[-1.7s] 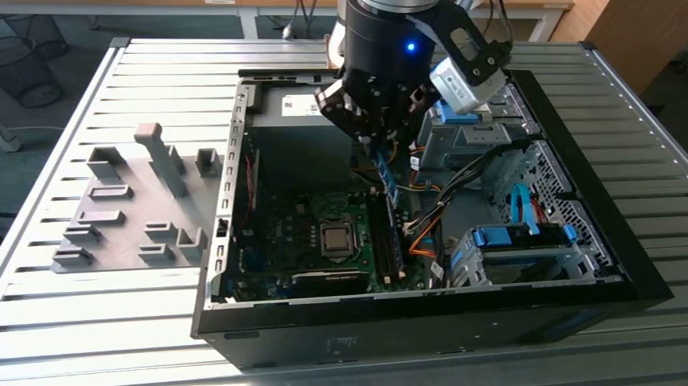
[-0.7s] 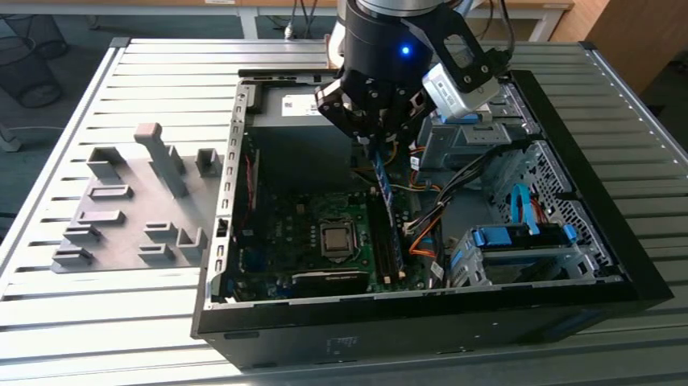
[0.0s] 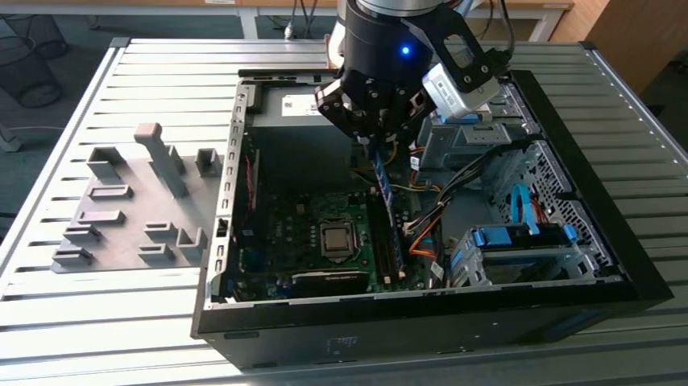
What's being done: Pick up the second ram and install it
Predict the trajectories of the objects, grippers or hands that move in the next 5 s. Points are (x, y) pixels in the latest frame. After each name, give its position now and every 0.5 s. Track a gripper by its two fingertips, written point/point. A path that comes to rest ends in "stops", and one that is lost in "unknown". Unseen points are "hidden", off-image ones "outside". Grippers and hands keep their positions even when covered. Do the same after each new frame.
blue RAM stick: (383, 178) (381, 179) (381, 183) (382, 189) (383, 193) (384, 196) (384, 198) (384, 201) (384, 205) (388, 209) (386, 211)
gripper: (374, 158)/(371, 158) (374, 158)/(371, 158) (374, 162)/(371, 162) (376, 167)/(373, 167) (377, 172)/(374, 172) (378, 175)/(375, 175) (378, 175)/(375, 175) (378, 178)/(375, 178) (379, 183)/(376, 183) (383, 187)/(380, 188) (382, 191)/(379, 191)

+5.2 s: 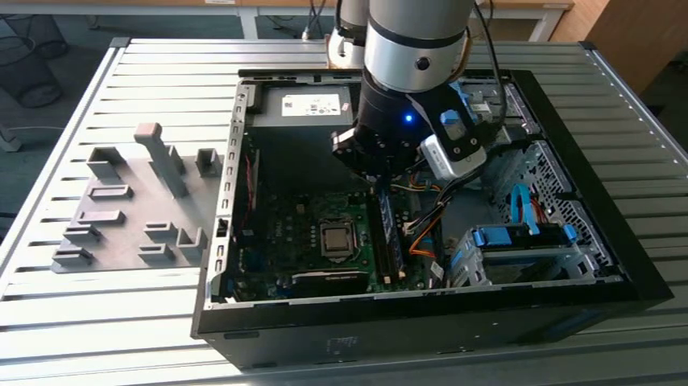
blue RAM stick: (386, 211) (385, 214) (383, 216) (381, 218) (380, 220) (380, 222) (381, 225) (384, 228) stops
gripper: (381, 192)/(378, 192) (379, 195)/(377, 195) (379, 199)/(376, 199) (378, 201)/(375, 201) (377, 203)/(374, 203) (376, 207)/(374, 207) (378, 211)/(375, 211) (381, 215)/(378, 215) stops

